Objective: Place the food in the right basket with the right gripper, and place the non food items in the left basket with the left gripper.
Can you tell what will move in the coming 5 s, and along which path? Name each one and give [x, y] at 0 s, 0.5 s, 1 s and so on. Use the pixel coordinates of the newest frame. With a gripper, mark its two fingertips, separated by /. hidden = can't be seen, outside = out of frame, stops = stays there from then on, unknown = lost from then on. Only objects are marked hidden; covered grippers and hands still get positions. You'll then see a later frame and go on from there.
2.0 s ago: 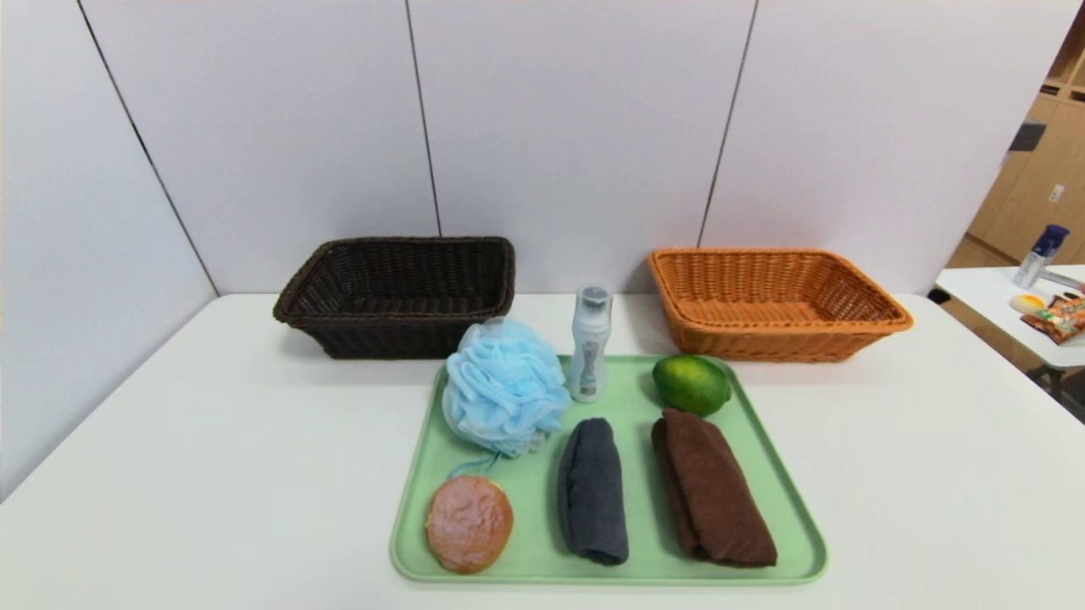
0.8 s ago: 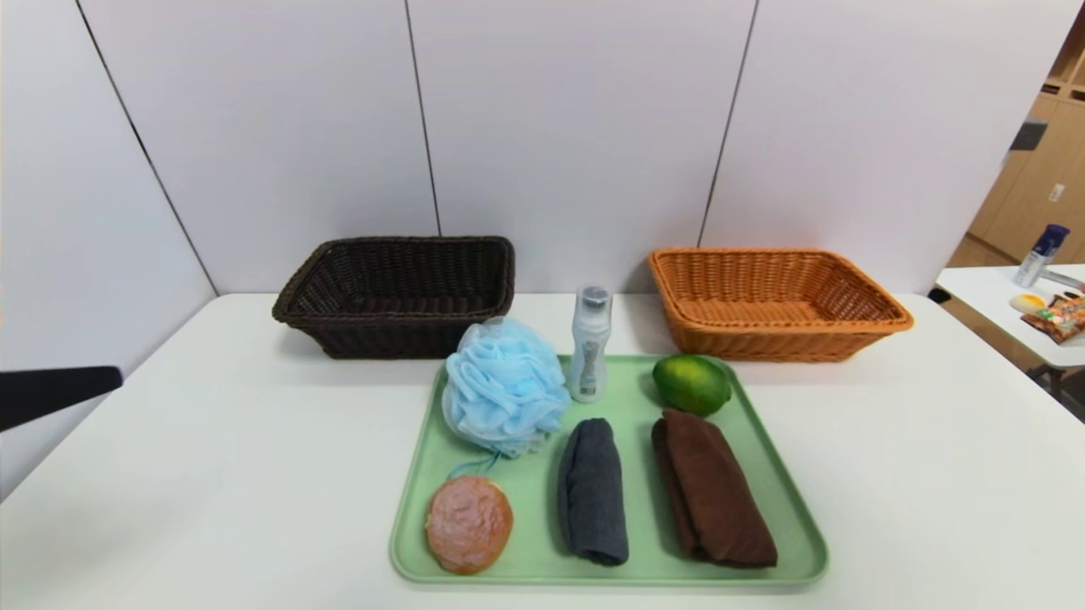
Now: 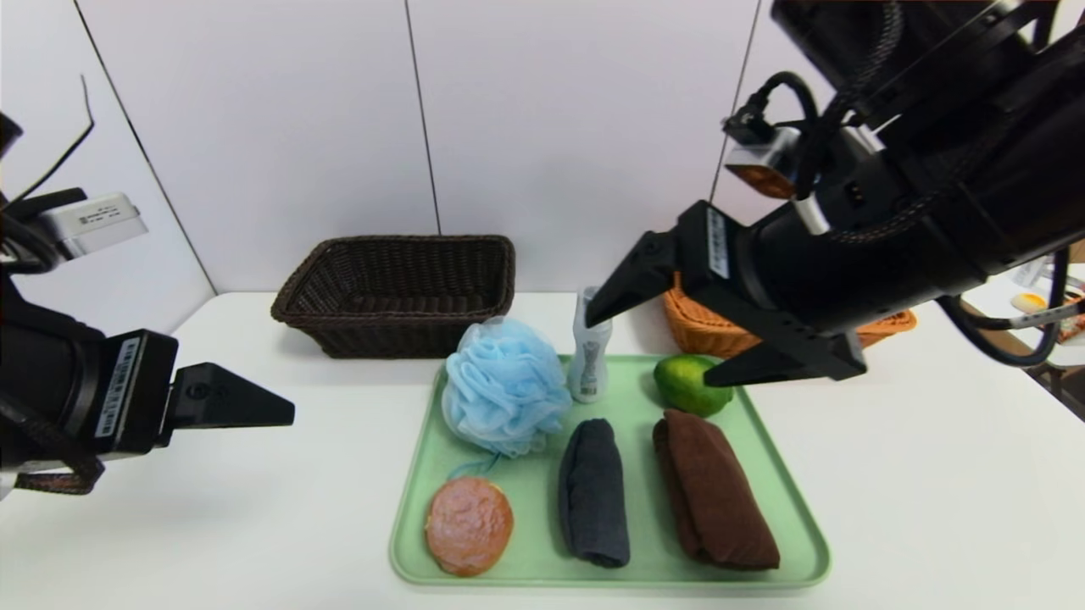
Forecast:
round bread bun: [470, 524] [470, 524] [470, 524] [470, 524] [470, 524] [470, 524] [470, 524] [505, 397] [554, 226] [640, 63] [757, 171]
robot's left gripper: [155, 442]/[272, 421] [70, 502]/[191, 483] [29, 521]/[149, 503] [15, 538]/[133, 523] [13, 543]/[131, 529] [13, 548]/[131, 535] [12, 549]/[129, 536] [2, 559]/[118, 548] outside/[104, 561] outside/[113, 569] [26, 552]/[142, 546]
robot's right gripper: [576, 324]/[691, 380] [431, 425]/[571, 478] [404, 483]/[532, 517] [401, 503]/[516, 529] [403, 509]/[512, 532] [412, 512]/[518, 531] [433, 517]/[508, 528] [440, 507]/[491, 516] [435, 300]/[488, 338] [681, 11]/[691, 71] [761, 183]/[785, 205]

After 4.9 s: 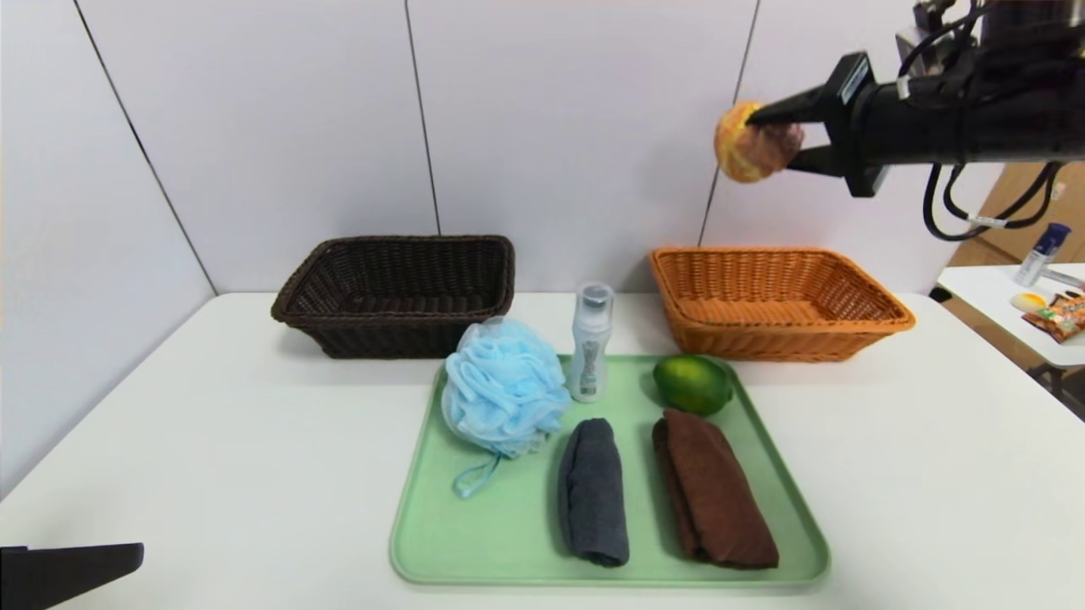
round bread bun: [758, 142] [755, 250] [751, 269] [748, 278] [753, 304] [736, 310] hidden hidden [732, 310] hidden hidden
robot's left gripper: [17, 555]/[131, 550] [48, 539]/[164, 530] [53, 539]/[170, 531] [51, 538]/[167, 529] [39, 542]/[154, 534] [32, 539]/[148, 529] [25, 538]/[140, 527] outside/[105, 556] outside/[99, 569] outside/[103, 573] [125, 454]/[215, 435]
robot's right gripper: [760, 139]/[779, 169] [750, 248]/[778, 262] [743, 264]/[771, 277] [739, 266]/[779, 284] [743, 252]/[798, 277] [778, 232]/[861, 261] [758, 275]/[839, 325] [653, 363]/[745, 360] [589, 356]/[683, 333] [564, 361]/[659, 333] [606, 314]/[701, 295]

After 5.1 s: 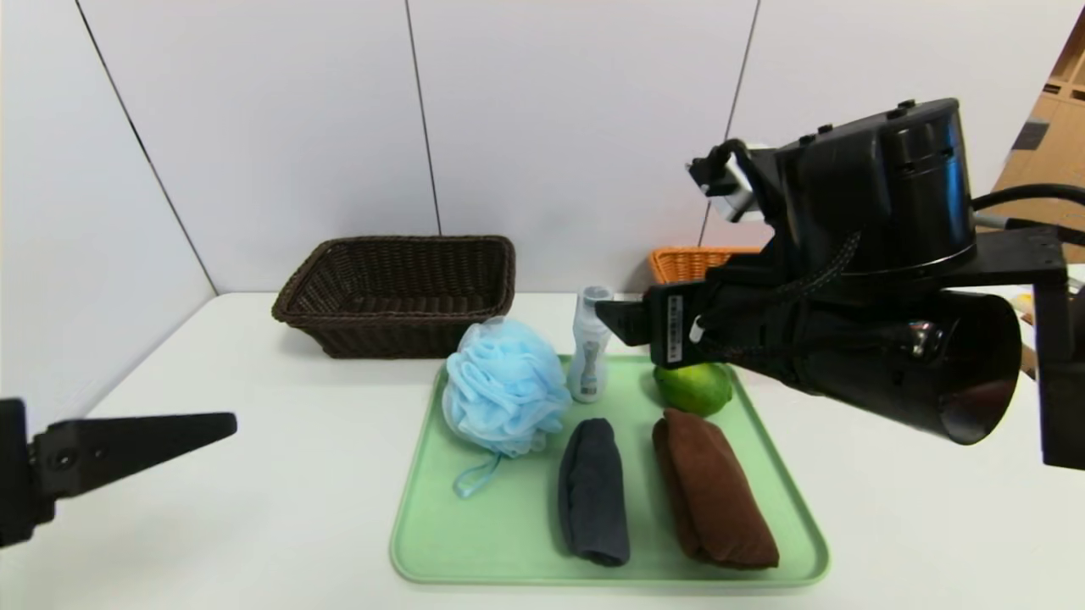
white bottle: [590, 344] [590, 344] [590, 344] [590, 344] [590, 344] [590, 344] [590, 344] [590, 344] [590, 344] [587, 338] [587, 315]
robot's left gripper: [146, 430]/[237, 407] [305, 362]/[403, 338] [297, 398]/[400, 383] [228, 441]/[338, 429] [198, 447]/[308, 434] [191, 450]/[301, 438] [190, 449]/[300, 437] [190, 457]/[301, 447] [186, 464]/[297, 455] [180, 470]/[291, 461] [175, 480]/[286, 472]
robot's right gripper: [614, 303]/[710, 287] [648, 273]/[741, 267] [615, 311]/[703, 309] [580, 319]/[663, 316] [568, 332]/[650, 327] [562, 332]/[642, 329] [557, 332]/[634, 330] [556, 328]/[631, 327] [555, 335]/[629, 333] [569, 332]/[609, 332] [580, 324]/[600, 324]

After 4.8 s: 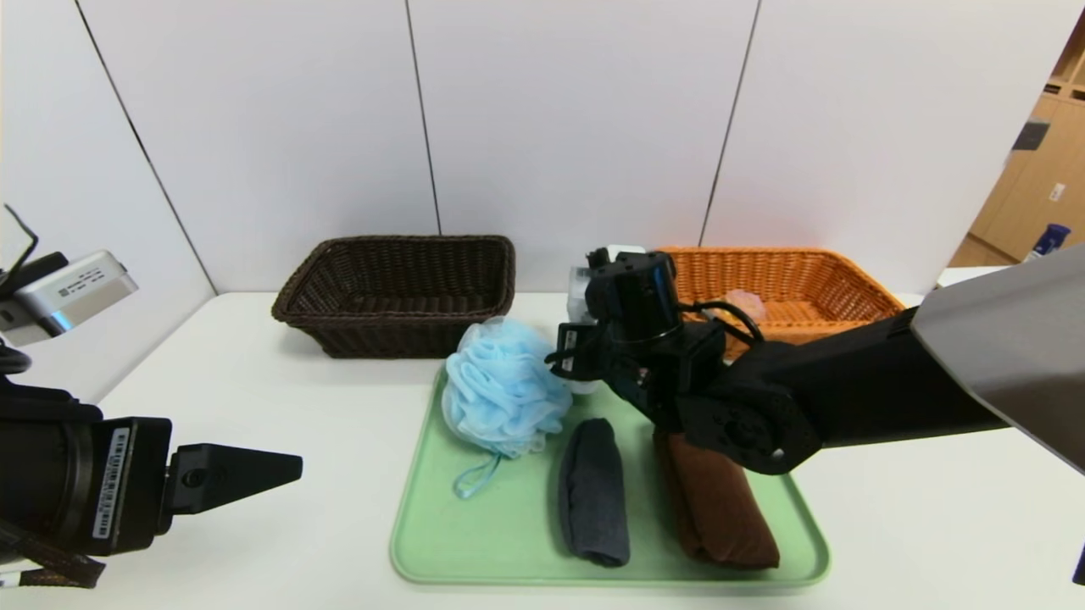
white bottle: [583, 332] [593, 290] [561, 227] [511, 160] [489, 191] [468, 223] [471, 240] [426, 285] [402, 308] stops
robot's left gripper: [178, 475]/[288, 467] [173, 484]/[284, 477] [172, 484]/[283, 476] [171, 475]/[284, 468] [183, 473]/[295, 467] [188, 476]/[301, 472] [190, 473]/[303, 471] [185, 473]/[297, 472] [209, 393]/[320, 381] [338, 334]/[444, 320] [444, 356]/[537, 354]
robot's right gripper: [578, 331]/[598, 331] [587, 301]/[608, 302] [555, 200]/[579, 200] [497, 169]/[520, 170] [469, 207]/[489, 207] [461, 230]/[480, 228] [465, 243]/[484, 241] [449, 236]/[499, 232] [484, 154]/[553, 159] [661, 217]/[740, 224] [856, 288]/[955, 293]

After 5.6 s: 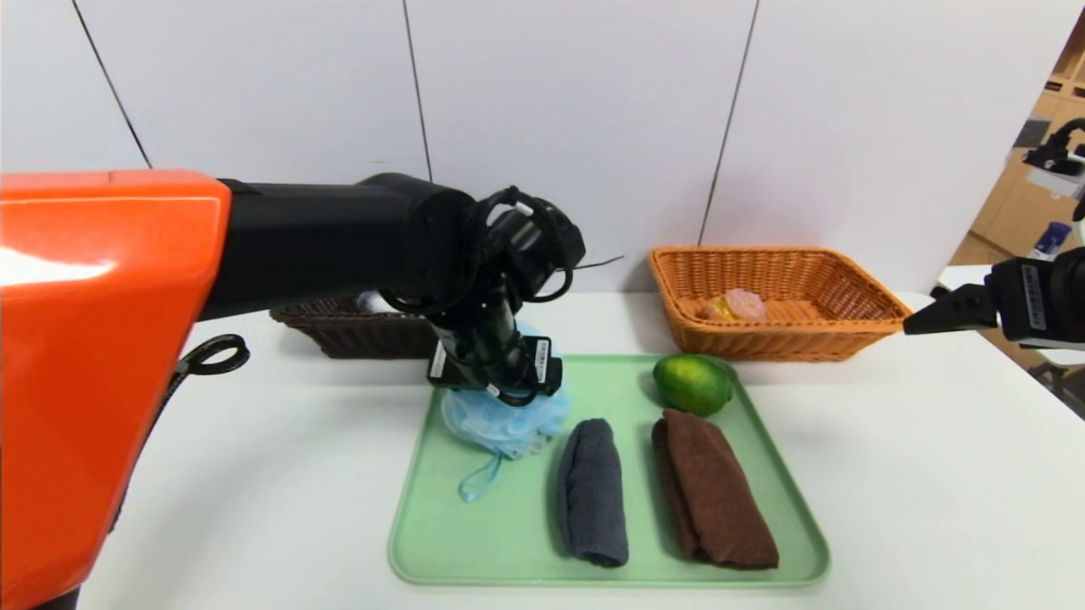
blue bath pouf: [505, 395] [508, 401] [513, 396] [557, 353] [532, 227] [424, 193] [377, 230] [370, 242] [368, 249] [385, 266] [385, 266]
rolled dark gray towel: [593, 493] [593, 493] [593, 493] [612, 496] [634, 499] stops
robot's left gripper: [462, 385]/[544, 390] [473, 398]/[548, 405] [497, 401]/[531, 404] [548, 380]/[579, 377] [547, 242]/[573, 226] [417, 217]/[439, 204] [374, 256]/[394, 245] [362, 265]/[381, 255] [352, 267]/[389, 248] [333, 250]/[388, 220] [416, 312]/[502, 272]
robot's right gripper: [919, 329]/[1026, 340] [922, 341]/[1029, 352] [928, 343]/[1035, 355] [932, 358]/[1039, 370] [932, 370]/[1039, 382] [931, 372]/[1036, 385] [934, 374]/[1039, 386] [935, 375]/[1041, 387] [935, 375]/[1041, 387] [939, 386]/[1045, 397] [936, 403]/[1040, 414]

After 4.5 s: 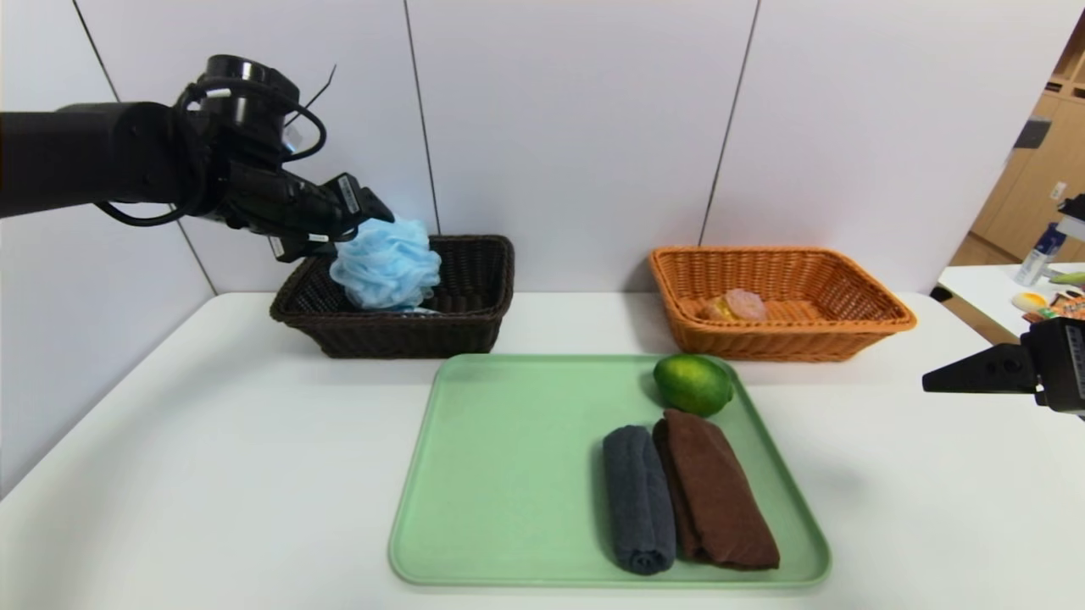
rolled dark gray towel: [639, 500] [639, 500] [639, 500] [639, 500] [639, 500] [639, 500] [636, 500] [627, 498] [626, 496] [620, 494] [616, 492]
robot's left gripper: [334, 250]/[387, 220] [407, 305]/[491, 265] [520, 413]/[633, 399] [567, 473]/[677, 483] [564, 470]/[666, 486] [573, 474]/[670, 489] [570, 473]/[667, 487] [550, 462]/[644, 475] [554, 464]/[647, 477] [564, 468]/[643, 478] [597, 472]/[612, 474]
robot's right gripper: [938, 385]/[1044, 397] [936, 401]/[1040, 412] [936, 423]/[1040, 434] [925, 429]/[1026, 439] [919, 427]/[1018, 436] [925, 427]/[1024, 435] [928, 433]/[1027, 441] [929, 442]/[1028, 449] [928, 439]/[1028, 447] [922, 440]/[1020, 445] [921, 441]/[1019, 445]

